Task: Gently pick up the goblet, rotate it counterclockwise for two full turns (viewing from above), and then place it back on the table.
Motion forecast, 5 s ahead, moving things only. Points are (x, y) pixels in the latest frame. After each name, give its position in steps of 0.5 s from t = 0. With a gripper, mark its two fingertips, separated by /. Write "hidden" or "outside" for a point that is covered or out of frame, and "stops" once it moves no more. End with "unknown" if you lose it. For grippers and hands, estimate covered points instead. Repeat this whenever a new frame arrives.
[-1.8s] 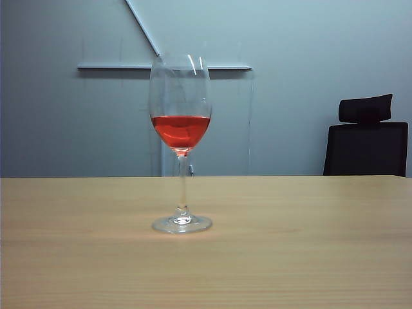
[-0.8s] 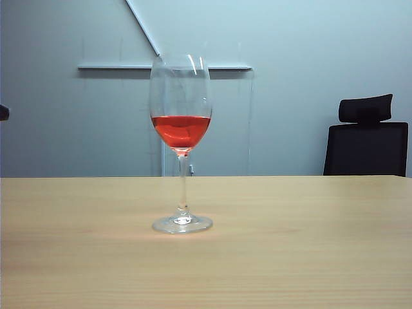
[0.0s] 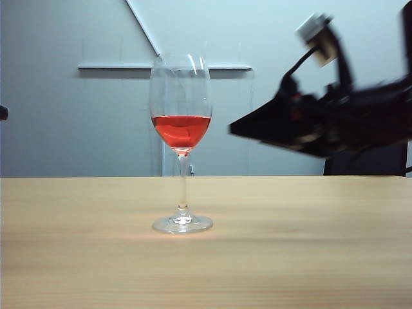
glass goblet with red liquid: (182, 138) (182, 138) (182, 138) (182, 138) (182, 138) (180, 138) (182, 136) (197, 113) (222, 105) (251, 117) (268, 122)
robot's right gripper: (232, 127)/(263, 138) (186, 130)/(215, 142) (177, 151)/(206, 159) (164, 158)/(191, 165) (165, 160)/(187, 164) (164, 164)/(176, 167) (169, 163)/(172, 164) (180, 149)/(184, 151) (212, 128)/(215, 130) (247, 149)/(251, 151) (259, 145)/(264, 147)

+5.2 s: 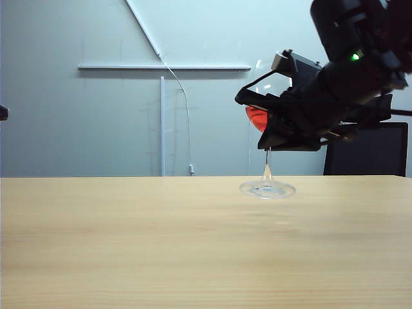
glass goblet with red liquid: (269, 120) (249, 90) (234, 89) (223, 103) (197, 79) (213, 45) (246, 40) (245, 84) (221, 95) (172, 68) (181, 21)
robot's right gripper: (259, 146)/(264, 147) (237, 112)/(241, 114) (225, 112)/(229, 114) (225, 128)/(229, 129) (193, 111)/(195, 111) (192, 80)/(193, 82) (242, 65)/(244, 69) (255, 127)/(259, 130) (203, 131)/(207, 133) (154, 87)/(156, 91) (160, 41)/(162, 46)

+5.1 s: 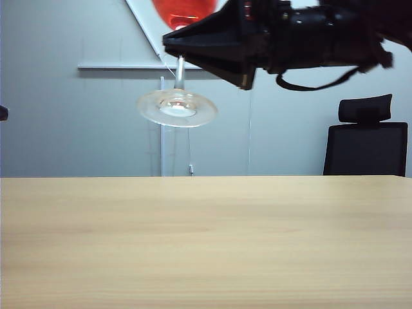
glass goblet with red liquid: (183, 13) (253, 25) (268, 48) (263, 75) (211, 88) (179, 110) (174, 126) (172, 133) (173, 137) stops
robot's right gripper: (167, 38)/(168, 44) (223, 52)/(225, 57) (255, 81)/(259, 84) (243, 102)/(247, 103) (200, 115)/(203, 116) (172, 154)/(176, 155) (163, 160)/(167, 160) (161, 164)/(164, 163) (163, 166)/(167, 166) (162, 166)/(169, 165) (156, 169)/(179, 169)

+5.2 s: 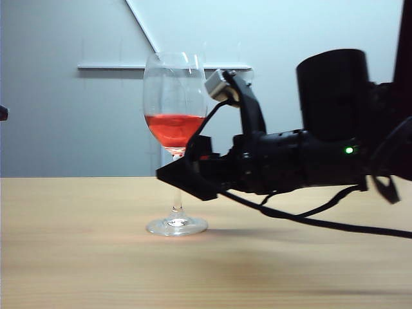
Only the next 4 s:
robot's left gripper: (6, 115)/(6, 115) outside outside stops
robot's right gripper: (160, 174)/(190, 173) (208, 145)/(247, 147) (268, 66)/(269, 67) (279, 83)/(280, 84) (300, 78)/(301, 78) (394, 24)/(395, 24) outside outside outside

